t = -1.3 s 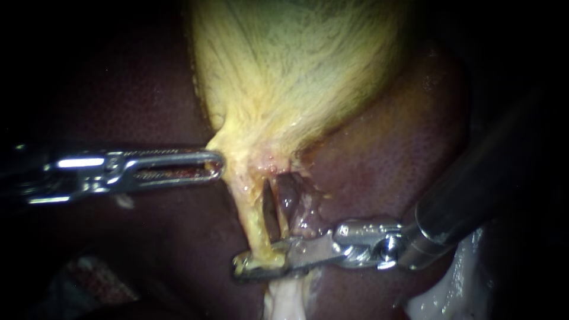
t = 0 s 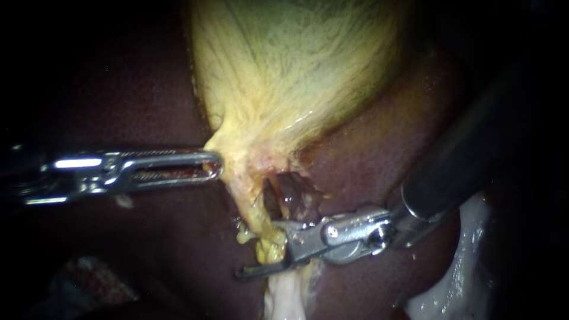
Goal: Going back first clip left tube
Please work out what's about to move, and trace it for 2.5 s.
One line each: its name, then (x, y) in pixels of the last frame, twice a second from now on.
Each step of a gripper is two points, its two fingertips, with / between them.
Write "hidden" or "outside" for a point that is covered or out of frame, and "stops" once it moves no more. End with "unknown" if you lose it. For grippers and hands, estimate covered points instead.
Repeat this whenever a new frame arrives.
small pale surgical clip: (259, 236) (261, 238) (263, 241) (265, 244) (267, 244) (270, 244)
left gripper: (222, 164)/(220, 169) (222, 163)/(219, 169) (221, 163)/(218, 168) (221, 163)/(218, 168) (226, 162)/(223, 168) (240, 158)/(237, 164)
right gripper: (238, 224)/(236, 276) (265, 218)/(265, 271) (291, 213)/(293, 267) (317, 203)/(320, 258) (338, 182)/(340, 239) (343, 181)/(343, 239)

